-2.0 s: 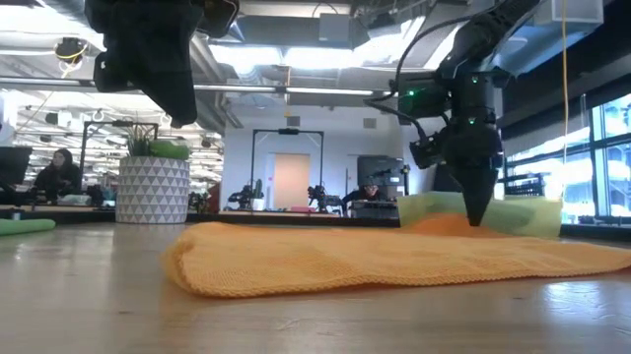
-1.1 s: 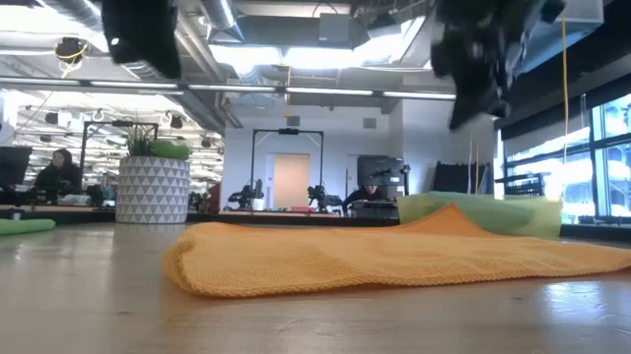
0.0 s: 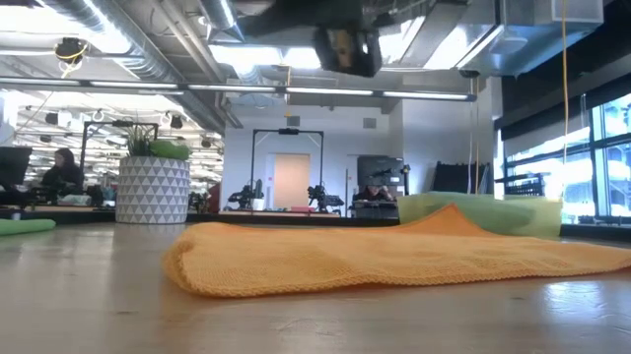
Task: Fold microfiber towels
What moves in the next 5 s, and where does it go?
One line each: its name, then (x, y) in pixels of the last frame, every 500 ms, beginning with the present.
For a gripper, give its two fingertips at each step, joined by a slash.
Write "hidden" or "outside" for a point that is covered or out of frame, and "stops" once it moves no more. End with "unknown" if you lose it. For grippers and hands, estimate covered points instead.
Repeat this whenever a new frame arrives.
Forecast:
orange microfiber towel: (383, 255) (383, 255) (383, 255) (381, 256) (365, 258) (385, 264) (417, 232) (450, 201) (463, 192) stops
robot's left gripper: outside outside outside outside outside outside outside (108, 37)/(68, 22) (138, 99)/(98, 89) (126, 178)/(92, 175) (146, 178)/(115, 177)
robot's right gripper: outside/(250, 30) (170, 133)/(228, 187) (164, 218)/(222, 251) (112, 236)/(171, 265) (103, 297)/(145, 309) (190, 264)/(192, 265) (622, 120)/(619, 122) (544, 68)/(543, 70) (521, 68)/(520, 70) (511, 56)/(511, 57) (513, 61)/(513, 62)

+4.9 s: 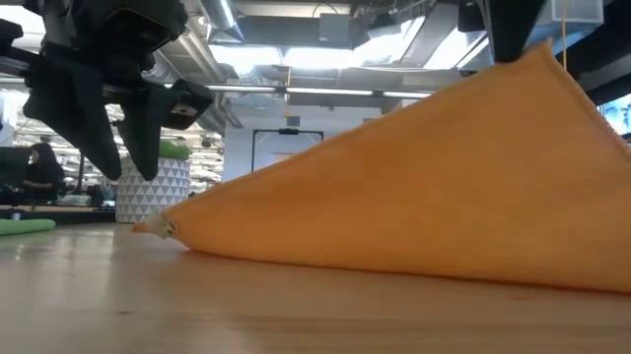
orange microfiber towel: (461, 194) (461, 184) (461, 184) (463, 184) (469, 191) (499, 189) (528, 203) (537, 203) (528, 195) (506, 197) (484, 198)
robot's left gripper: (146, 178)/(116, 177) (158, 178)/(130, 178) (151, 201)/(121, 202) (172, 211)/(147, 215) (196, 178)/(195, 177) (317, 128)/(317, 128) (387, 127)/(387, 127) (387, 162)/(387, 162) (347, 125)/(347, 125) (229, 106)/(229, 106) (224, 105)/(224, 105)
robot's right gripper: (514, 60)/(514, 61) (507, 42)/(507, 43) (508, 41)/(508, 42) (510, 42)/(510, 42) (536, 53)/(535, 54) (597, 65)/(597, 65) outside outside outside outside outside

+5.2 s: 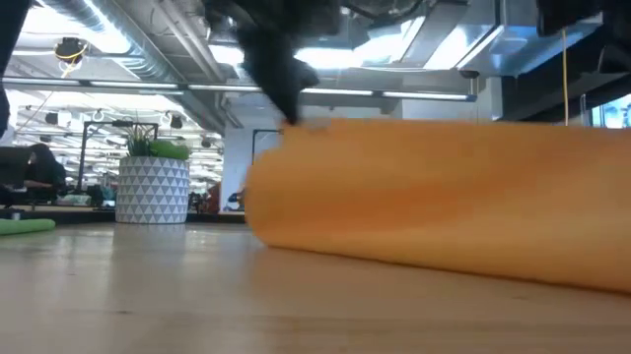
orange microfiber towel: (475, 199) (471, 210) (467, 222) (463, 234) (463, 234) (463, 235) (463, 234) (461, 230) (460, 227) (463, 225) (469, 225)
robot's left gripper: (291, 125)/(291, 125) (346, 181)/(346, 181) (363, 176)/(363, 176) (371, 175)/(371, 175) (371, 175)/(371, 175) (375, 178)/(375, 178) (378, 176)/(378, 176) (379, 144)/(379, 144) (376, 145)/(376, 145) (373, 146)/(373, 146) (370, 148)/(370, 148)
robot's right gripper: outside outside outside outside outside outside (605, 184)/(614, 198) (461, 159)/(464, 169) (439, 177)/(441, 191) (523, 206)/(519, 222) (628, 228)/(623, 236)

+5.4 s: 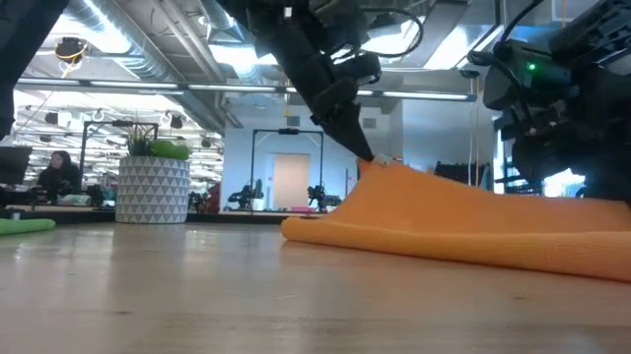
orange microfiber towel: (473, 225) (481, 226) (483, 230) (479, 232) (476, 235) (475, 237) (479, 239) (483, 242) (485, 243) (488, 243) (476, 244)
robot's left gripper: (370, 157)/(370, 157) (374, 165)/(374, 165) (376, 178)/(376, 178) (377, 179)/(377, 179) (378, 178)/(378, 178) (378, 178)/(378, 178) (376, 178)/(376, 178) (365, 173)/(365, 173) (359, 145)/(359, 145) (377, 134)/(377, 134) (353, 240)/(353, 240)
robot's right gripper: outside outside outside outside outside (629, 248)/(629, 248) outside outside outside (542, 146)/(543, 148) (610, 200)/(611, 201)

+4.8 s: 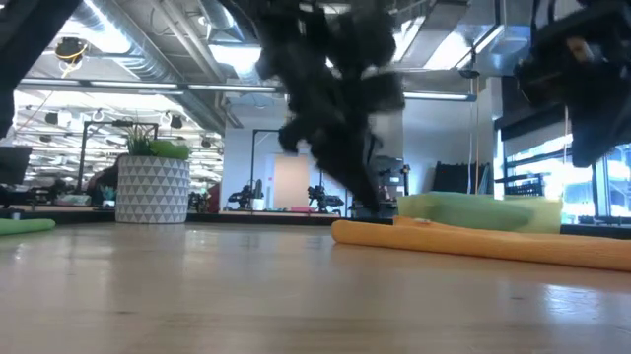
orange microfiber towel: (489, 244) (441, 245) (316, 242) (301, 241) (304, 241) (316, 241) (301, 238) stops
robot's left gripper: (380, 208)/(380, 208) (284, 248)/(284, 248) (162, 241)/(162, 241) (186, 204)/(186, 204) (154, 167)/(154, 167) (102, 214)/(102, 214) (73, 219)/(73, 219) (105, 147)/(105, 147) (129, 59)/(129, 59) (128, 53)/(128, 53) (132, 52)/(132, 52)
robot's right gripper: (580, 169)/(581, 170) (604, 170)/(605, 171) (564, 150)/(565, 150) (462, 144)/(462, 144) (430, 248)/(431, 248) (474, 273)/(474, 273) (454, 261)/(453, 261) (428, 172)/(428, 173) (232, 99)/(237, 106) (147, 181)/(168, 191) (157, 257)/(175, 256)

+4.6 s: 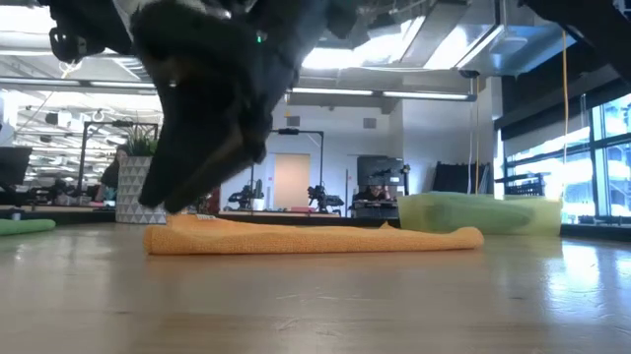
orange microfiber towel: (304, 238) (304, 238) (298, 219) (298, 202) (328, 199) (385, 214) (396, 223) (392, 230) (387, 232) (390, 233) (400, 235)
robot's left gripper: (131, 52)/(131, 52) (132, 52)/(132, 52) (111, 34)/(111, 34) (56, 21)/(43, 12) (58, 42)/(31, 22) (50, 25)/outside outside (270, 51)/(268, 33) (297, 169)/(297, 155) (343, 157)/(335, 149) (348, 214)/(338, 210)
robot's right gripper: (149, 202)/(170, 209) (167, 259)/(180, 259) (214, 152)/(214, 152) (266, 132)/(266, 133) (320, 100)/(320, 100) (399, 148)/(400, 147) (467, 205)/(467, 204) (464, 240)/(465, 240) (444, 237)/(445, 237) (445, 235)/(445, 236) (467, 236)/(466, 237)

